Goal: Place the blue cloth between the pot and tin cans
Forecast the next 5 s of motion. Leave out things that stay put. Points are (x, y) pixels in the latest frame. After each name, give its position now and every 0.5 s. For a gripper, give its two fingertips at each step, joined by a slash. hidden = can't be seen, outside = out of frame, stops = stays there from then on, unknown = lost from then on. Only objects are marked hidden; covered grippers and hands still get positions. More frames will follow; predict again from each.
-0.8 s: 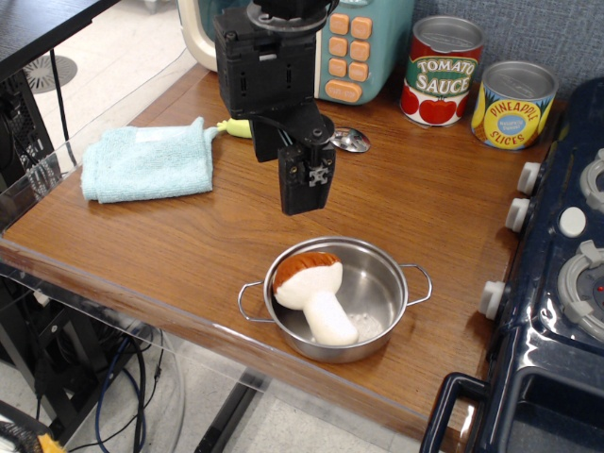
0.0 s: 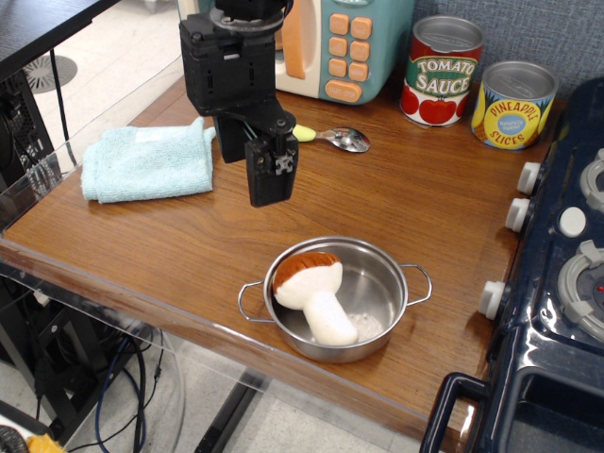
light blue cloth: (150, 163) (150, 163) (150, 163) (155, 170) (163, 181) (178, 195) (245, 210) (318, 207) (381, 188) (422, 181) (437, 196)
black robot gripper: (236, 159)/(268, 203) (195, 148)/(231, 184) (155, 137)/(194, 166) (141, 146)/(181, 172) (145, 168)/(184, 196) (158, 191)/(196, 220) (226, 204)/(263, 238) (299, 201)/(336, 237) (362, 183)/(399, 216) (404, 173)/(441, 205) (421, 184)/(459, 214)

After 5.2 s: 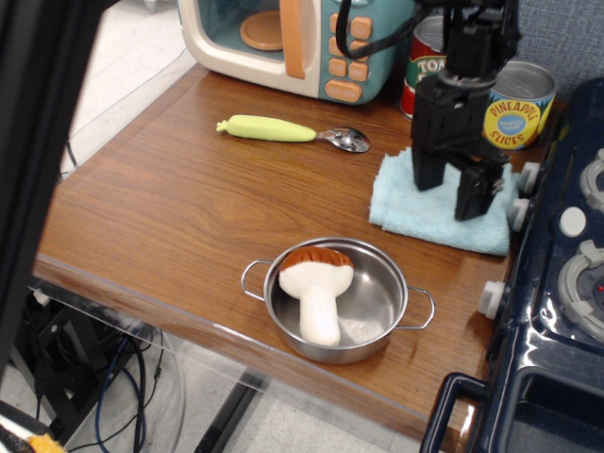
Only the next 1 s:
black robot gripper: (428, 188)/(466, 218) (426, 145)/(469, 179) (423, 124)/(467, 159)

